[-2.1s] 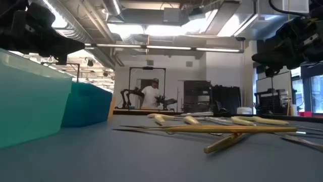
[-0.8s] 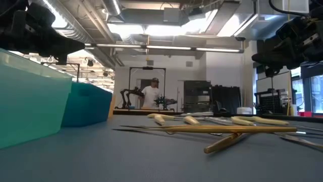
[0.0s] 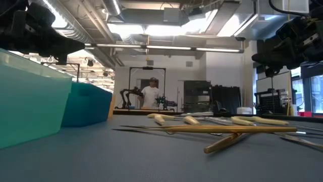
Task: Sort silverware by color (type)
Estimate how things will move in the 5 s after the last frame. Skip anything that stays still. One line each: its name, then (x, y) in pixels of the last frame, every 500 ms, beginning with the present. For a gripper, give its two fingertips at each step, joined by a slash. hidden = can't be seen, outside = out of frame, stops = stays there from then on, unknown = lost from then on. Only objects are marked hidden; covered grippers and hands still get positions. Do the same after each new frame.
robot's right gripper: (253, 59)/(253, 59) (253, 56)/(247, 64) (254, 50)/(246, 64) (255, 21)/(246, 37) (242, 42)/(239, 52) (234, 68)/(232, 70) (229, 89)/(227, 88) (237, 107)/(233, 105) (241, 119)/(235, 117) (240, 122)/(234, 119) (240, 121)/(236, 120)

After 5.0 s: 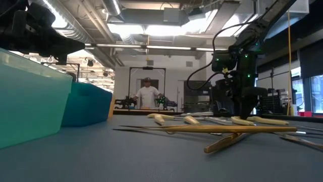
cream-handled utensil: (236, 120) (238, 119) (244, 119) (245, 117) (245, 114) (221, 92) (199, 71) (185, 55) (177, 46) (178, 46) (178, 42)
robot's left gripper: (85, 46)/(85, 46) (85, 46)/(85, 46) (85, 46)/(85, 46) (85, 46)/(85, 46) (85, 46)/(85, 46) (85, 43)/(85, 43) (87, 33)/(87, 33) (89, 39)/(88, 33) (99, 41)/(99, 29) (127, 33)/(129, 21) (157, 50)/(162, 39)
robot's right gripper: (240, 121)/(236, 120) (239, 121)/(237, 120) (238, 121)/(237, 120) (239, 121)/(238, 120) (240, 115)/(239, 115) (219, 93)/(218, 93) (200, 74)/(198, 73) (181, 57)/(180, 56) (177, 50)/(175, 48) (177, 50)/(175, 48) (173, 42)/(171, 40)

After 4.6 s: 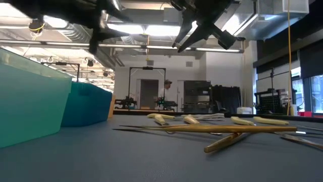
cream-handled utensil: (178, 46) (178, 41) (178, 36) (178, 30) stops
robot's left gripper: (133, 35)/(136, 24) (163, 51)/(168, 39) (175, 52)/(179, 40) (174, 52)/(179, 39) (175, 49)/(178, 40) (176, 46)/(177, 42) stops
robot's right gripper: (177, 50)/(175, 48) (174, 41)/(171, 39) (176, 44)/(174, 42) (177, 36)/(174, 34) (176, 36)/(173, 34) (176, 36)/(174, 34) (176, 37)/(173, 33) (180, 40)/(169, 29) (180, 40)/(169, 30) (187, 33)/(173, 25) (197, 13)/(180, 5)

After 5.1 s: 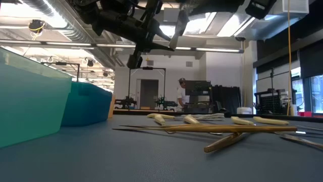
cream-handled utensil: (178, 30) (174, 42) (159, 47) (134, 53) (114, 66) (99, 79) (92, 81) (91, 92) hidden hidden hidden
robot's left gripper: (175, 48)/(176, 45) (173, 53)/(174, 50) (161, 49)/(162, 46) (132, 52)/(133, 50) (113, 62)/(114, 60) (98, 70)/(99, 69) (91, 78)/(93, 77) (89, 84)/(91, 83) stops
robot's right gripper: (196, 11)/(178, 2) outside outside (245, 4)/(227, 4) (244, 7)/(226, 7) (244, 7)/(225, 7) (243, 6)/(225, 6) (243, 6)/(225, 6) (243, 7)/(225, 6) (243, 7)/(225, 6) (248, 14)/(229, 14)

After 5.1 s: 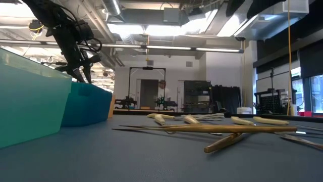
robot's left gripper: (87, 85)/(91, 84) (87, 85)/(91, 84) (91, 85)/(95, 83) (100, 70)/(104, 67) (110, 62)/(113, 59) (114, 58)/(117, 56) stops
robot's right gripper: (245, 19)/(228, 18) (221, 41)/(212, 40) (204, 50)/(201, 49) (200, 51)/(200, 52) (199, 50)/(200, 53) (198, 74)/(199, 75) (203, 99)/(204, 100) (207, 108)/(207, 109) (208, 113)/(209, 113) (208, 113)/(208, 113) (209, 121)/(210, 120)

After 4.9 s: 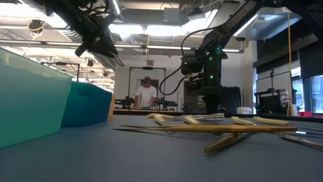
silver table knife: (202, 115) (202, 115) (200, 115) (200, 115) (190, 107) (180, 99) (170, 90) (160, 76) (147, 62) (127, 40) (103, 32)
robot's left gripper: (115, 57)/(118, 55) (115, 57)/(118, 55) (115, 57)/(118, 55) (115, 57)/(118, 55) (118, 55)/(120, 53) (128, 40)/(129, 36) (140, 32)/(142, 25) (146, 29)/(147, 22) (137, 3)/outside outside outside
robot's right gripper: (209, 119)/(210, 119) (209, 122)/(209, 121) (209, 122)/(209, 122) (208, 118)/(208, 118) (209, 110)/(209, 110) (206, 107)/(206, 107) (192, 91)/(192, 92) (178, 78)/(178, 79) (173, 73)/(173, 74) (156, 56)/(156, 58) (122, 41)/(123, 43)

